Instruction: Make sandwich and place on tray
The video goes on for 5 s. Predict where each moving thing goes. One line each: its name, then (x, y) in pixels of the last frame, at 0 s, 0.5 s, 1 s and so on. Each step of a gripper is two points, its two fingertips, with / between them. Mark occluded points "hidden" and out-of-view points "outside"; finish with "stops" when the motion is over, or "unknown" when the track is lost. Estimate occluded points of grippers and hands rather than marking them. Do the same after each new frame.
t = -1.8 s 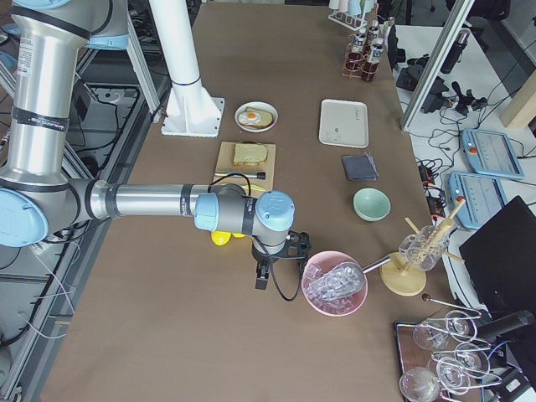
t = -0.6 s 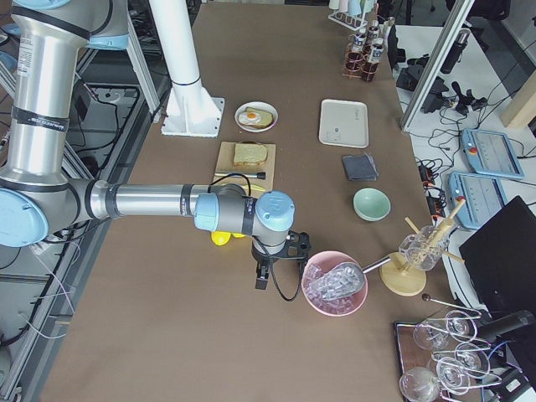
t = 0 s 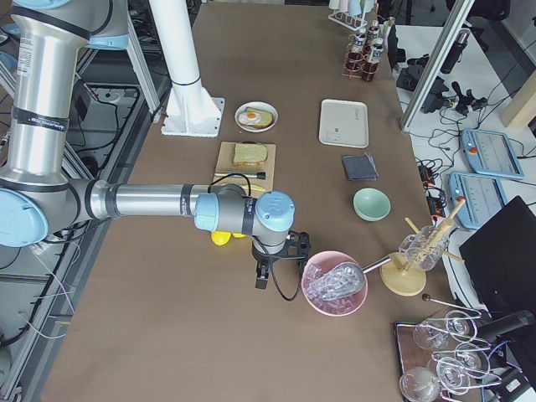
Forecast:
left gripper: (257, 288)/(264, 289) (257, 288)/(264, 289) (257, 288)/(264, 289) (269, 278)/(276, 279) (282, 268)/(289, 267) (291, 254)/(298, 253) (289, 230)/(296, 230) (285, 207)/(292, 207) (268, 190)/(275, 190) (251, 173)/(257, 173) (239, 165)/(245, 163)
right gripper: outside outside outside outside outside outside outside (302, 45)/(304, 41) (292, 61)/(294, 58) (282, 78)/(284, 75) (277, 87)/(279, 83)

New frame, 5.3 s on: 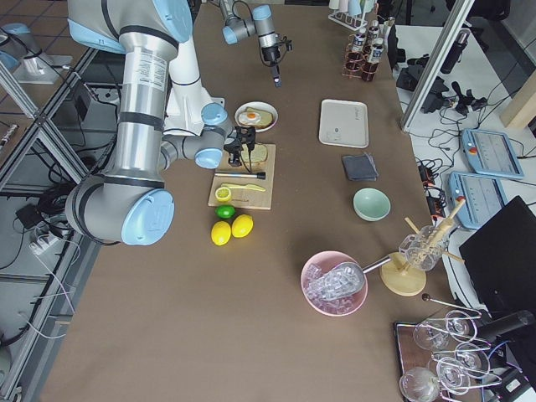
plain bread slice: (250, 154) (250, 154) (250, 154) (252, 151) (255, 144) (255, 131) (255, 117) (256, 107) stops
left gripper: (235, 166)/(240, 161) (236, 164)/(239, 159) (236, 163)/(238, 157) (237, 158)/(239, 152) (241, 147)/(243, 142) (242, 134)/(244, 129) (242, 120)/(244, 115) (242, 108)/(245, 103) (243, 109)/(245, 104) (243, 110)/(246, 105) (244, 113)/(247, 108)

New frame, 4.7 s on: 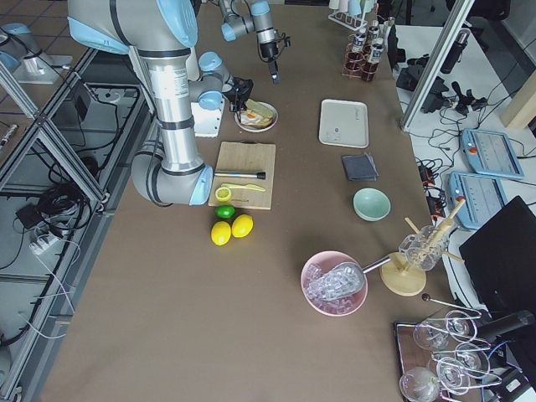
plain bread slice: (258, 109) (258, 111) (257, 112) (257, 113) (257, 113) (256, 113) (256, 113) (256, 113) (256, 113) (269, 111) (282, 109)
round white plate: (256, 116) (256, 116) (256, 116) (256, 116) (256, 116) (256, 116) (256, 116) (256, 116) (256, 116) (269, 115) (281, 113)
bread slice with fried egg: (255, 118) (255, 118) (255, 118) (255, 118) (255, 118) (255, 118) (255, 118) (255, 118) (255, 118) (268, 116) (281, 114)
left gripper: (244, 111)/(246, 106) (244, 116)/(248, 111) (244, 121)/(249, 117) (257, 142)/(263, 139) (277, 173)/(283, 170) (297, 203)/(304, 201) (295, 222)/(302, 221) (292, 241)/(299, 240) (289, 259)/(296, 259) (285, 268)/(291, 267) (280, 276)/(287, 276)
right gripper: (276, 84)/(277, 80) (274, 85)/(276, 81) (273, 86)/(275, 82) (270, 89)/(272, 86) (266, 93)/(268, 90) (262, 98)/(263, 94) (261, 100)/(261, 97) (259, 103)/(260, 100) (257, 105)/(258, 102) (269, 103)/(270, 100) (281, 101)/(282, 98)

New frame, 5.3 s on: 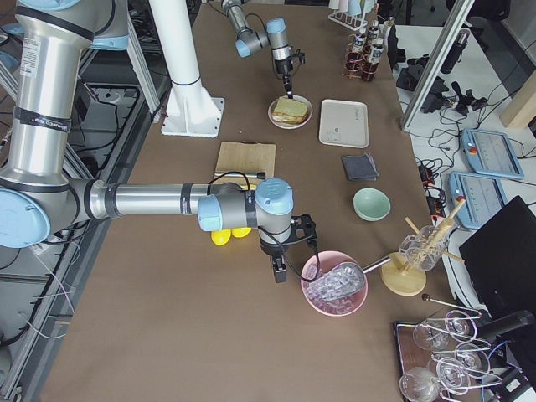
plain bread slice: (291, 108) (312, 110) (333, 112) (347, 113) stops
round white plate: (290, 111) (311, 113) (332, 115) (346, 117) stops
bread slice with fried egg: (290, 113) (310, 115) (331, 117) (345, 119) stops
left gripper: (277, 282)/(284, 281) (269, 289)/(275, 288) (260, 295)/(267, 295) (254, 300)/(261, 301) (253, 304)/(259, 304) stops
right gripper: (290, 100)/(291, 96) (310, 101)/(310, 98) (329, 102)/(330, 99) (340, 101)/(341, 97) (334, 93)/(335, 90) (327, 86)/(329, 83) outside outside outside outside outside

